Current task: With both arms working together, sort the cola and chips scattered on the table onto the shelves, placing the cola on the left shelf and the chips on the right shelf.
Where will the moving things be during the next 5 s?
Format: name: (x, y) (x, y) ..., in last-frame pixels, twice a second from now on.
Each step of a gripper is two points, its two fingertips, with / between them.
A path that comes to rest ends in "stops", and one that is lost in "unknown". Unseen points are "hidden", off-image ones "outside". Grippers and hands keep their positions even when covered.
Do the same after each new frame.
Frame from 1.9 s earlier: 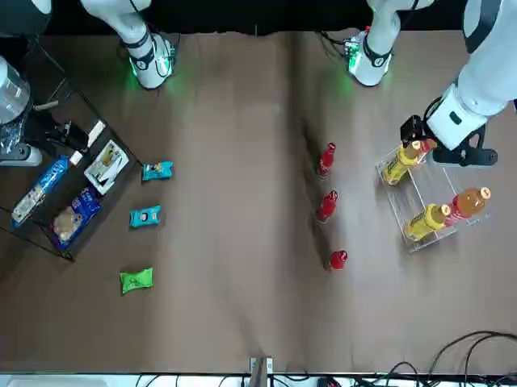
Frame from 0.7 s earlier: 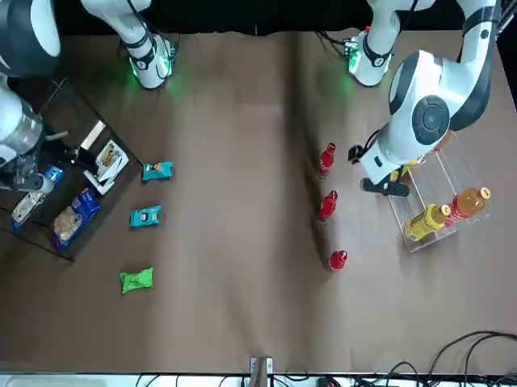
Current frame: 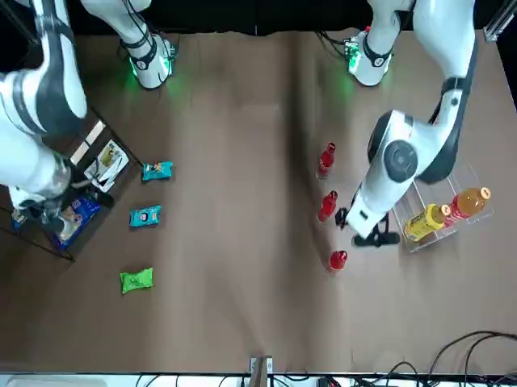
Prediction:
green chip bag: (137, 280) (137, 280) (137, 280) (137, 278) (137, 276) (134, 272) (82, 237) (55, 218) hidden hidden hidden
red cola bottle: (338, 260) (338, 260) (338, 260) (338, 260) (339, 260) (343, 256) (379, 205) (415, 163) (450, 132) (482, 103) (474, 112)
left gripper: (115, 199)/(109, 208) (129, 246)/(123, 256) (129, 282)/(124, 293) (131, 282)/(126, 293) (133, 282)/(129, 293) (132, 280)/(128, 290) (85, 240)/(79, 249) (60, 219)/(53, 227) outside outside outside
right gripper: (343, 212)/(337, 226) (333, 240)/(330, 254) (332, 243)/(338, 258) (333, 244)/(339, 258) (334, 245)/(341, 257) (337, 243)/(345, 254) (375, 192)/(382, 203) (416, 150)/(423, 161) (460, 117)/(467, 128) (500, 87)/(507, 98) (490, 96)/(497, 106)

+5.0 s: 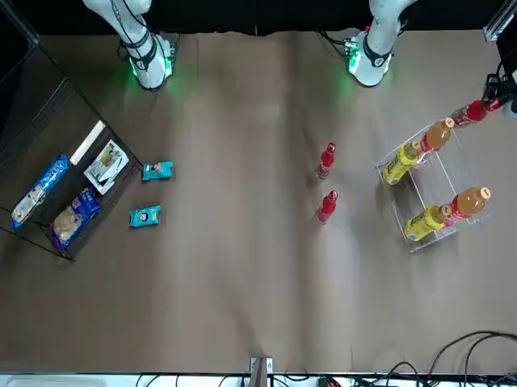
teal chip bag: (145, 216) (145, 216) (145, 216) (145, 216) (145, 216) (145, 216) (143, 221) (139, 226) (126, 231) (90, 200) (41, 146)
red cola bottle: (474, 112) (467, 121) (464, 122) (460, 121) (457, 122) (457, 122) (457, 118) (459, 115) hidden (461, 113) (461, 113)
left gripper: outside outside (79, 179)/(68, 196) (107, 200)/(97, 217) (137, 212)/(131, 230) (147, 211)/(144, 233) (145, 220)/(143, 238) (140, 228)/(138, 242) (127, 234)/(124, 247) (94, 202)/(90, 215) (47, 146)/(42, 155)
right gripper: (490, 96)/(497, 106) (480, 108)/(487, 118) (477, 107)/(484, 116) (471, 107)/(479, 115) (467, 107)/(476, 115) (467, 107)/(476, 115) (469, 99)/(474, 110) (464, 99)/(464, 114) (406, 133)/(402, 148) (352, 160)/(347, 175) (328, 176)/(332, 192)

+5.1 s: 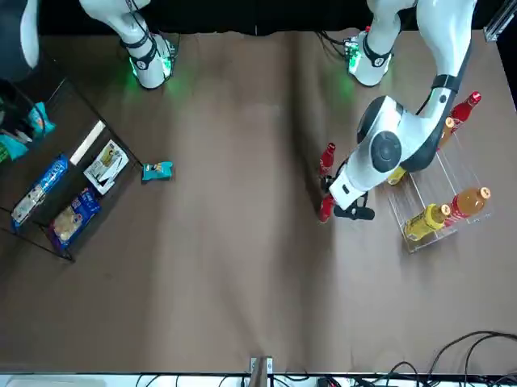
teal chip bag: (27, 131) (7, 111) (10, 124) (14, 128) (18, 130) (22, 131) (22, 129) stops
red cola bottle: (327, 206) (327, 206) (326, 206) (357, 193) (393, 176) (426, 162) (454, 156) (471, 152) (471, 152) (468, 148) (467, 143)
left gripper: (34, 129)/(28, 138) (10, 118)/(4, 126) (15, 128)/(8, 137) (22, 130)/(13, 143) (29, 131)/(17, 147) (44, 137)/(30, 156) (94, 167)/(81, 184) (134, 185)/(123, 203) (152, 180)/(147, 202) (163, 176)/(161, 197) (163, 176)/(162, 192)
right gripper: (325, 180)/(331, 197) (322, 185)/(332, 199) (324, 188)/(332, 198) (356, 174)/(364, 185) (392, 159)/(400, 170) (429, 145)/(436, 156) (463, 138)/(469, 149) (485, 133)/(491, 144) (483, 133)/(490, 144) (477, 132)/(484, 143) (441, 135)/(444, 147)

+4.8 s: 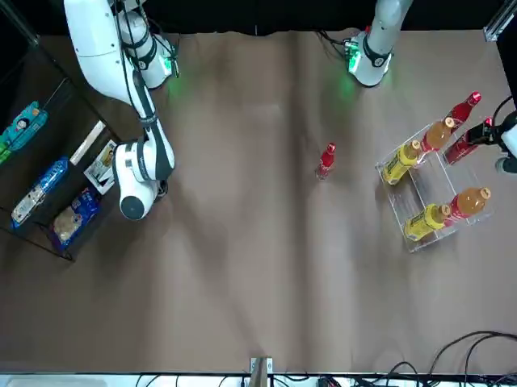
teal chip bag: hidden hidden (141, 170) (88, 137) (45, 101) (44, 96) (44, 91) (45, 89) (48, 90) stops
red cola bottle: (326, 160) (326, 160) (326, 160) (326, 160) (326, 160) hidden hidden hidden hidden (395, 165) (437, 164)
left gripper: (164, 175)/(163, 191) (162, 177)/(161, 193) (146, 173)/(144, 186) (92, 136)/(87, 147) (48, 98)/(42, 108) (48, 96)/(42, 106) (48, 94)/(43, 104) (47, 94)/(44, 106) (44, 96)/(47, 113) (42, 100)/(51, 121) (65, 128)/(68, 143)
right gripper: (472, 131)/(477, 143) (394, 140)/(395, 153) (341, 147)/(341, 160) (327, 147)/(332, 161) (320, 147)/(327, 158) (319, 146)/(327, 157) (319, 145)/(326, 155) (332, 145)/(340, 154) (361, 144)/(370, 153) (392, 143)/(401, 152) (439, 144)/(447, 154)

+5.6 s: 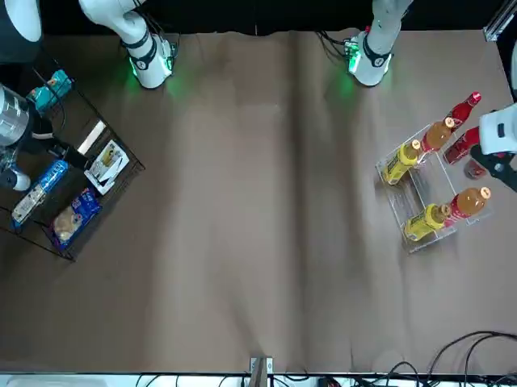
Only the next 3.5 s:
red cola bottle: (486, 162) (497, 183) stops
left gripper: (94, 160)/(88, 170) (102, 161)/(96, 171) (110, 164)/(105, 175) (101, 152)/(97, 163) (93, 141)/(88, 152) (87, 132)/(82, 142) stops
right gripper: (495, 145)/(503, 156) (512, 164)/(515, 176) (507, 163)/(515, 175) (465, 169)/(468, 182) (422, 176)/(421, 189) (391, 175)/(386, 189) (407, 150)/(399, 164) (419, 129)/(410, 144)

